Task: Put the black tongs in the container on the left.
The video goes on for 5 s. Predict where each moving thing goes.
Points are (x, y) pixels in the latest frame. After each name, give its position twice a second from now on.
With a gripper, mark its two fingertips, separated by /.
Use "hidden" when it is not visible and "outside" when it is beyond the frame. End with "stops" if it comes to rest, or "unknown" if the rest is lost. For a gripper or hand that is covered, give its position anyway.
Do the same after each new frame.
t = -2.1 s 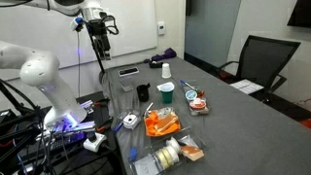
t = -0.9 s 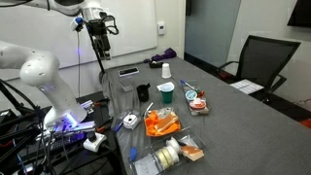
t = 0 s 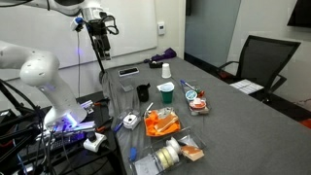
gripper: (109, 59)/(103, 59) (109, 59)/(103, 59) (109, 59)/(103, 59) (109, 59)/(103, 59) (109, 59)/(103, 59) (110, 61)/(107, 58) (122, 63)/(119, 56) (128, 69)/(127, 59) (130, 71)/(130, 61) (130, 71)/(130, 61) (135, 76)/(135, 65)

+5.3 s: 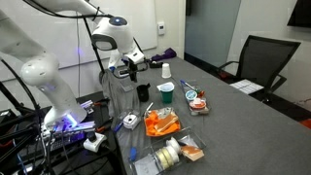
black tongs: (145, 90) (145, 90) (145, 90) (145, 90) (145, 90) (144, 90) (143, 89) (142, 85) (141, 77) (139, 69) (133, 68)
gripper: (136, 82)/(136, 71) (139, 88)/(140, 78) (138, 90)/(142, 81) (136, 92)/(142, 83) (137, 91)/(142, 85) (140, 90)/(141, 88) (140, 89)/(141, 89) (140, 86)/(140, 86) (139, 77)/(139, 76) (137, 71)/(138, 71) (133, 71)/(133, 70)

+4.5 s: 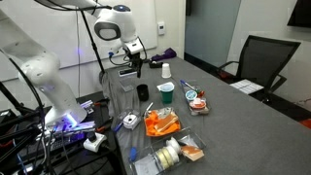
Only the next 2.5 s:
black tongs: (139, 70) (133, 68) (129, 72) (129, 76) (129, 78) (128, 81)
gripper: (137, 71)/(138, 71) (133, 70)/(133, 70) (129, 75)/(129, 75) (129, 79)/(129, 79) (127, 82)/(127, 82) (128, 84)/(129, 81)

